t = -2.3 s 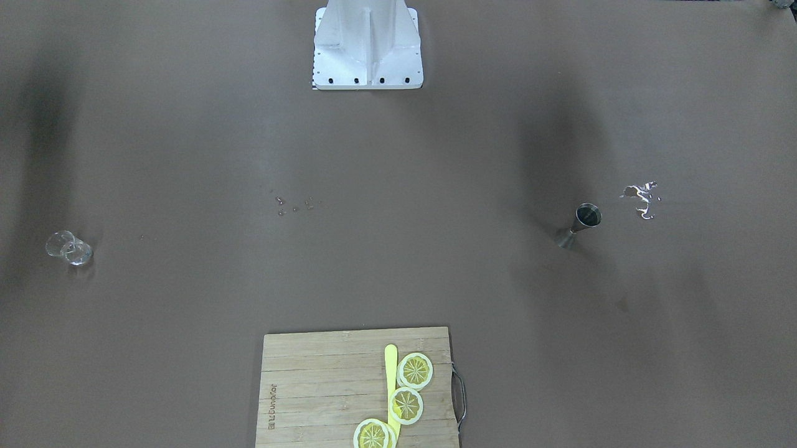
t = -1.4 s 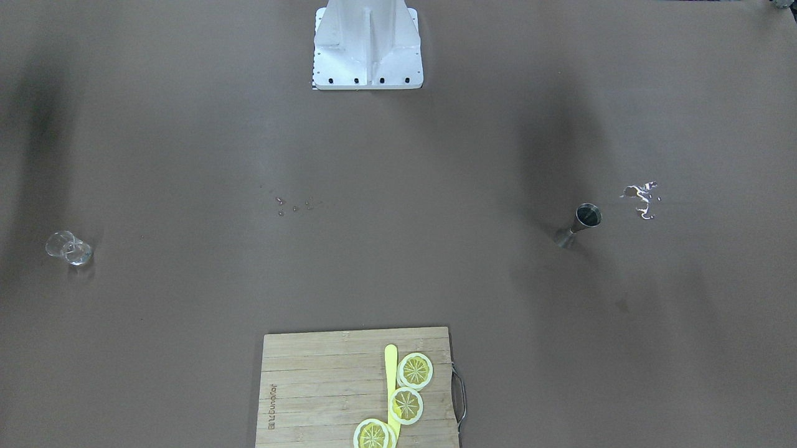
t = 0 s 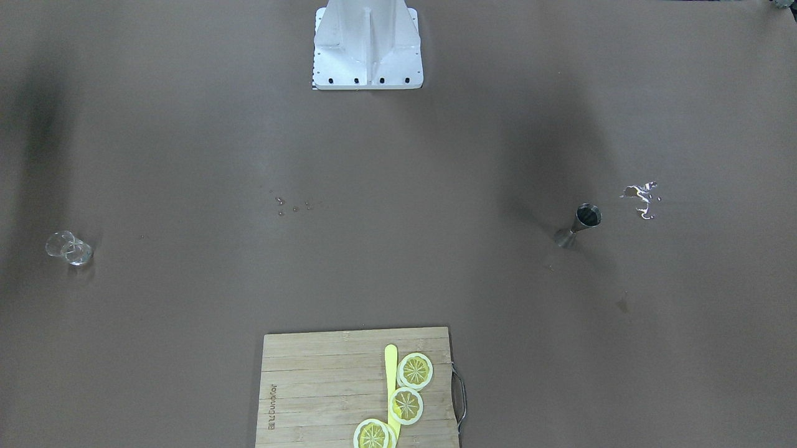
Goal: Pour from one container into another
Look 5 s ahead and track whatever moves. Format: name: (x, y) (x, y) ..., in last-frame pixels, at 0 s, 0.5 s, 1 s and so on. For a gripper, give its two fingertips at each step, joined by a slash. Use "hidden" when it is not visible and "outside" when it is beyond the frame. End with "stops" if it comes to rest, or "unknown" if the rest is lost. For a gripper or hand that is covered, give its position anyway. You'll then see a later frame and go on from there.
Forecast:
robot's left gripper: outside outside outside outside/(756, 195) (755, 189)/(713, 207) (737, 196)/(696, 214) (703, 206)/(662, 223) (659, 212)/(616, 228) (626, 212)/(583, 225) (623, 215)/(583, 228) (614, 221)/(574, 234)
robot's right gripper: outside outside outside outside outside (7, 186)/outside (23, 196)/outside (46, 202)/outside (67, 203)/(19, 233) (62, 210)/(15, 240) (63, 217)/(17, 246)

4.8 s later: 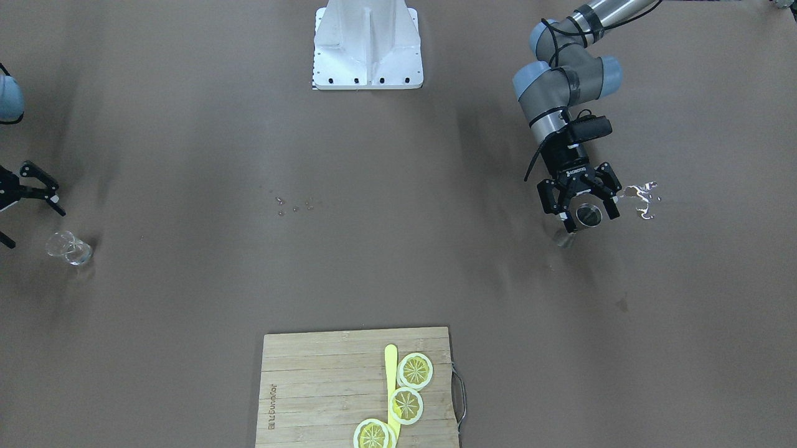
steel jigger: (579, 225) (579, 225) (579, 225) (579, 225) (579, 225) (579, 225) (579, 225) (579, 224) (575, 219) (571, 212) (556, 209)
robot's left gripper: (615, 219)/(576, 232) (609, 225)/(570, 238) (604, 227)/(567, 239) (602, 228)/(568, 240) (597, 232)/(572, 240) (590, 234)/(573, 240) (588, 235)/(575, 239) (585, 235)/(576, 238) (583, 230)/(574, 233) (579, 224)/(569, 227) (568, 220)/(557, 222)
robot's right gripper: (62, 216)/(15, 245) (66, 217)/(20, 246) (70, 222)/(24, 251) (78, 232)/(33, 261) (84, 235)/(40, 264) (91, 237)/(47, 266) (92, 239)/(49, 268) (93, 240)/(51, 269) (93, 242)/(52, 269) (95, 243)/(59, 268) (95, 244)/(62, 266)

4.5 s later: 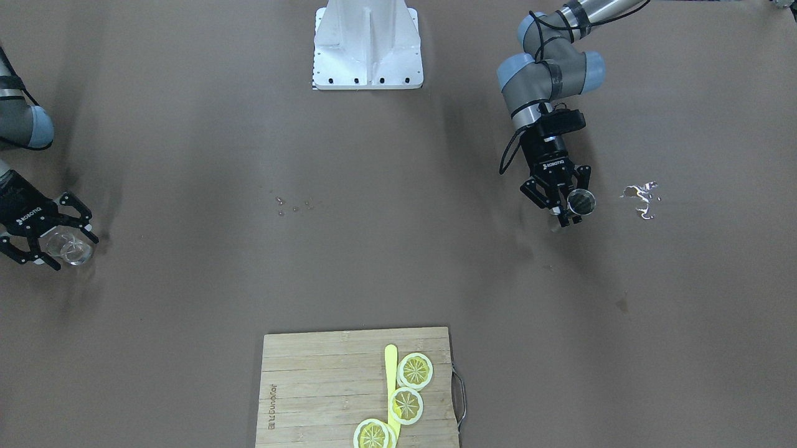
clear glass measuring cup: (70, 249) (70, 248) (70, 248) (69, 245) (68, 243) (69, 241) (97, 233) (126, 223) (160, 205) (193, 187) (226, 170)
steel jigger: (570, 212) (554, 208) (536, 205) (493, 196) (451, 187) (408, 178) (377, 182) (347, 185) (335, 184) (323, 182) (312, 180)
robot's left gripper: (578, 224)/(568, 226) (566, 219)/(556, 222) (543, 216)/(532, 218) (511, 211)/(500, 212) (466, 203)/(455, 202) (420, 193)/(410, 189) (384, 196)/(375, 190) (347, 202)/(341, 196) (329, 199)/(324, 192) (314, 198)/(311, 190) (311, 196)/(308, 188)
robot's right gripper: (96, 243)/(59, 268) (95, 244)/(63, 266) (94, 245)/(64, 266) (92, 249)/(70, 264) (94, 246)/(73, 262) (94, 243)/(73, 262) (119, 237)/(95, 258) (154, 226)/(131, 248) (192, 193)/(170, 215) (219, 184)/(199, 205) (243, 173)/(225, 194)

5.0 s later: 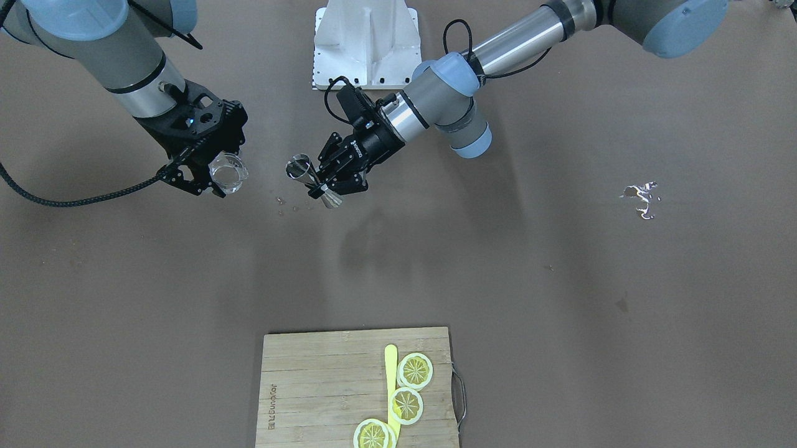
clear glass measuring cup: (224, 171) (240, 162) (256, 154) (265, 148) (266, 143) (269, 143) (272, 147) (276, 152) stops
robot's right gripper: (241, 174)/(223, 196) (258, 160)/(240, 181) (268, 151)/(252, 172) (266, 148)/(251, 168) (267, 141)/(253, 162) stops

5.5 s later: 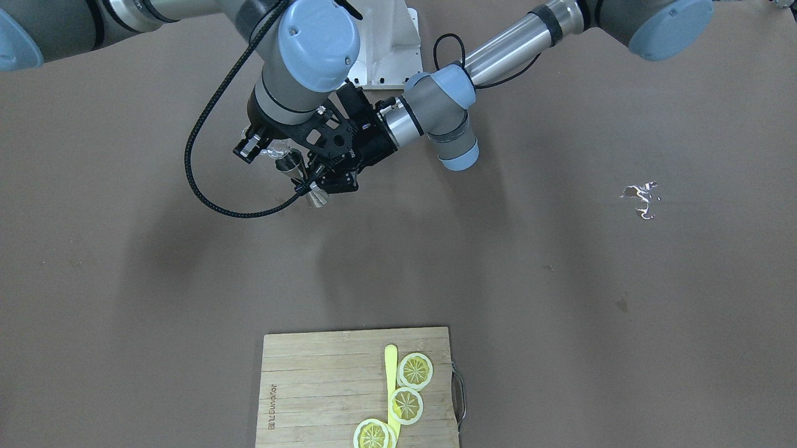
clear glass measuring cup: (279, 152) (262, 145) (235, 147) (180, 164) (125, 180) (73, 195) (36, 209) (4, 221) hidden hidden (15, 243)
steel jigger: (301, 177) (301, 177) (298, 174) (295, 170) (297, 166) (302, 162) (331, 162) (361, 163) (392, 161) (426, 171) (462, 185)
robot's left gripper: (297, 192)/(294, 184) (297, 192)/(294, 184) (293, 189)/(290, 182) (289, 186)/(286, 178) (288, 183)/(284, 175) (296, 178)/(291, 170) (327, 172)/(322, 164) (359, 182)/(352, 175) (390, 179)/(381, 171) (414, 187)/(404, 180) (456, 201)/(444, 197)
robot's right gripper: (266, 134)/(250, 154) (257, 134)/(241, 155) (236, 146)/(220, 168) (189, 164)/(168, 185) (144, 183)/(120, 204) (98, 194)/(71, 214) (54, 209)/(23, 227) (17, 224)/outside outside outside (24, 247)/outside

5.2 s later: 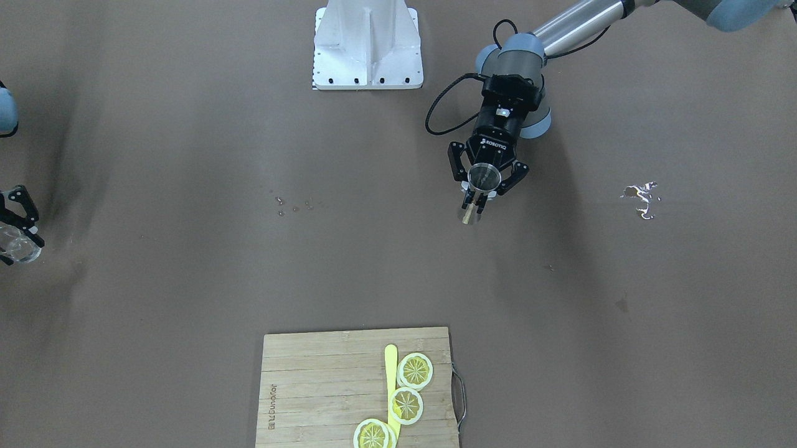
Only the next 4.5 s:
clear glass measuring cup: (15, 243) (30, 245) (44, 246) (50, 248) (55, 250) stops
steel jigger: (478, 192) (504, 203) (530, 214) (555, 215) (564, 221) (572, 224) (579, 230) (584, 237) (587, 240) (590, 242)
robot's left gripper: (477, 210)/(465, 206) (511, 226)/(499, 224) (533, 233)/(521, 231) (556, 234)/(545, 233) (568, 237)/(557, 237) (575, 242)/(565, 242) (582, 247)/(572, 248) (588, 253)/(578, 253) (594, 255)/(584, 256) (594, 257)/(584, 258)
robot's right gripper: (38, 247)/(11, 262) (58, 249)/(32, 263) (68, 251)/(43, 266) (73, 252)/(48, 267) (79, 253)/(55, 268) (83, 254)/(60, 269) (83, 254)/(59, 269) (83, 253)/(59, 268) (89, 242)/(44, 270) (88, 238)/(43, 266)

